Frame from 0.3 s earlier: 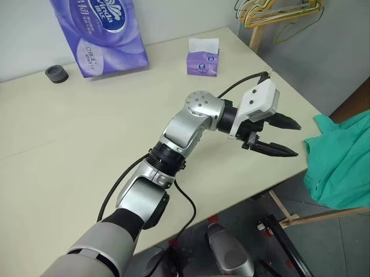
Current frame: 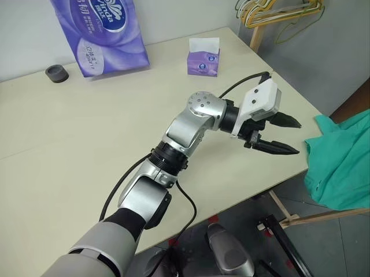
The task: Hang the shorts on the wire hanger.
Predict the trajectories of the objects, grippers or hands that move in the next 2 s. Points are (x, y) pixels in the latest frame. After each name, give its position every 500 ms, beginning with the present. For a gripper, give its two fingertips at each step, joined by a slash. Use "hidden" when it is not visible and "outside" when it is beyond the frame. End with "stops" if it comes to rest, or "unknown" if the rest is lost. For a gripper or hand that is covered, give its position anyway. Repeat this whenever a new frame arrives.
left gripper: (302, 126)/(299, 152) (298, 113)/(299, 138) (296, 88)/(303, 111) (237, 83)/(250, 97) (186, 92)/(201, 99)
right gripper: outside outside (357, 115)/(369, 107) (296, 116)/(319, 107) (251, 119)/(277, 110)

